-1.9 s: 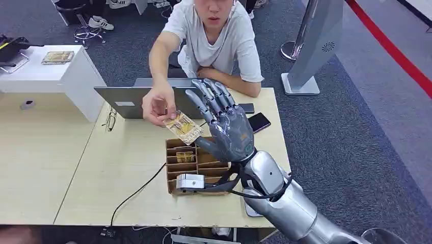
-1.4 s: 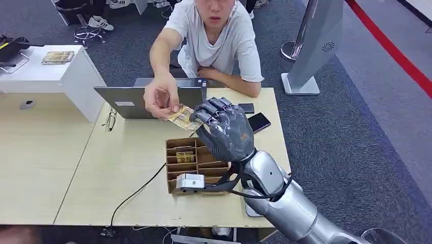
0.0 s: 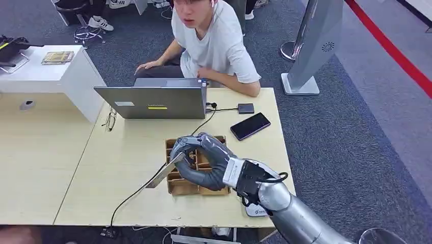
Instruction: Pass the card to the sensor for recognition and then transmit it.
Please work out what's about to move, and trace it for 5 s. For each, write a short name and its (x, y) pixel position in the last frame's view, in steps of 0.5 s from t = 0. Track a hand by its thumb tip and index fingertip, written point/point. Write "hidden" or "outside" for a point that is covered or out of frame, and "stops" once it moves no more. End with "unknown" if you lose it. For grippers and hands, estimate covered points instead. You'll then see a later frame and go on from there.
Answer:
yellow printed card: (165, 171) (172, 180) (178, 189) (194, 197) (209, 197) (223, 195) (232, 195) (237, 195) (239, 193) (243, 191) (246, 190)
robot hand: (178, 160)/(173, 158) (181, 170)/(176, 168) (186, 179)/(179, 179) (201, 188)/(195, 186) (217, 191)/(212, 187) (233, 190)/(228, 185) (241, 192)/(235, 186) (246, 193)/(241, 186) (248, 191)/(243, 184) (252, 189)/(246, 181) (255, 189)/(249, 180)
human hand on the left: (145, 69)/(135, 73) outside outside (125, 75)/(115, 80) (127, 71)/(121, 78) (131, 66)/(127, 74) (132, 63)/(127, 70) (136, 66)/(131, 72) (141, 76)/(135, 80) (140, 72)/(133, 75) (139, 69)/(132, 72)

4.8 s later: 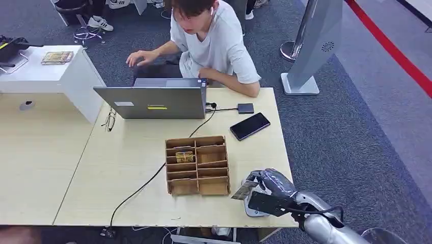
yellow printed card: (245, 190) (248, 191) (252, 190) (255, 190) (258, 191) (259, 190) (257, 189) (255, 191) (254, 193) (254, 193) (252, 190)
robot hand: (254, 189)/(248, 180) (256, 189)/(250, 181) (260, 188)/(255, 180) (263, 187)/(258, 180) (266, 188)/(260, 181) (267, 187)/(262, 179) (262, 188)/(260, 179) (259, 188)/(256, 181) (257, 190)/(254, 182) stops
human hand on the left: (138, 65)/(130, 67) (141, 75)/(135, 80) (139, 73)/(132, 77) (156, 77)/(148, 82) (179, 76)/(172, 85) (184, 76)/(180, 86) (186, 76)/(182, 86) stops

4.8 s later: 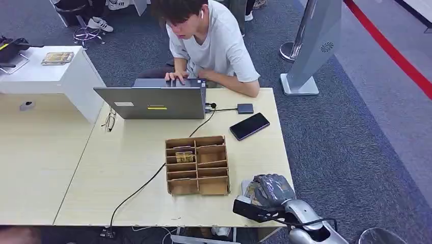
yellow printed card: (254, 193) (248, 185) (238, 177) (224, 183) (219, 196) (224, 208) (229, 219) (216, 185) (208, 139) (214, 104) (215, 97)
robot hand: (257, 191)/(254, 183) (254, 184)/(251, 175) (246, 176)/(243, 169) (233, 180)/(229, 174) (229, 191)/(222, 188) (231, 202)/(223, 201) (234, 214)/(225, 215) (226, 180)/(218, 178) (223, 137)/(217, 132) (230, 108)/(226, 101) (226, 105)/(222, 88)
human hand on the left: (188, 75)/(184, 84) (188, 75)/(183, 84) (188, 75)/(183, 84) (188, 75)/(183, 83) (184, 75)/(178, 81) (177, 73)/(171, 78) (170, 72)/(163, 75) (169, 62)/(162, 62) (173, 54)/(169, 67) (188, 69)/(193, 94) (207, 95)/(212, 107)

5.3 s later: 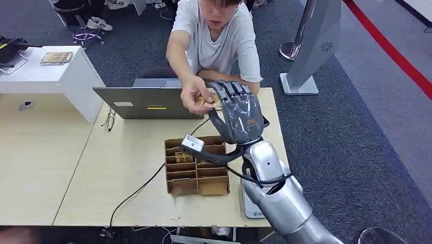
yellow printed card: (210, 101) (157, 80) (179, 67) (192, 59) hidden (192, 68) stops
robot hand: (212, 113)/(209, 84) (184, 130)/(196, 80) (180, 133)/(192, 83) (177, 145)/(188, 96) (184, 160)/(189, 113) (198, 161)/(194, 120) (204, 163)/(198, 124) (206, 164)/(200, 126) (208, 165)/(201, 127) (208, 161)/(202, 129) (208, 155)/(203, 132)
human hand on the left: (211, 100)/(209, 110) (151, 78)/(148, 86) (175, 66)/(172, 73) (190, 61)/(187, 68) (194, 64)/(187, 71) (197, 65)/(186, 73) (196, 59)/(185, 69) (197, 59)/(185, 69) (198, 61)/(185, 70) stops
human hand on the right: (202, 71)/(198, 75) (201, 70)/(197, 75) (196, 67)/(189, 72) (191, 66)/(184, 70) (190, 67)/(183, 70) (191, 68)/(183, 71) stops

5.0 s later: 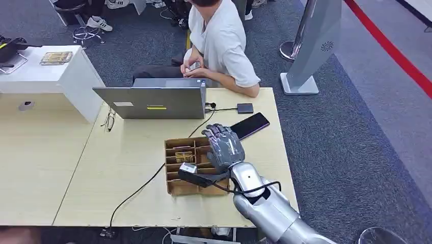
yellow printed card: (210, 146) (210, 146) (210, 146) (210, 147) (210, 146) (204, 138) (194, 125) (198, 119) (210, 118) (214, 119) (207, 117)
robot hand: (208, 155)/(203, 132) (209, 156)/(204, 131) (210, 155)/(205, 133) (210, 153)/(208, 141) (209, 150)/(207, 142) (204, 143)/(202, 135) (199, 130)/(197, 124) (208, 130)/(203, 124) (222, 136)/(212, 130) (224, 135)/(214, 131) (217, 133)/(207, 129)
human hand on the left: (199, 63)/(186, 70) (196, 57)/(183, 66) (196, 63)/(182, 71) (195, 59)/(182, 69) (196, 62)/(183, 70) (191, 57)/(179, 67) (183, 56)/(174, 67) (172, 58)/(168, 74) (167, 67)/(168, 90) (171, 79)/(179, 104) (172, 97)/(184, 118)

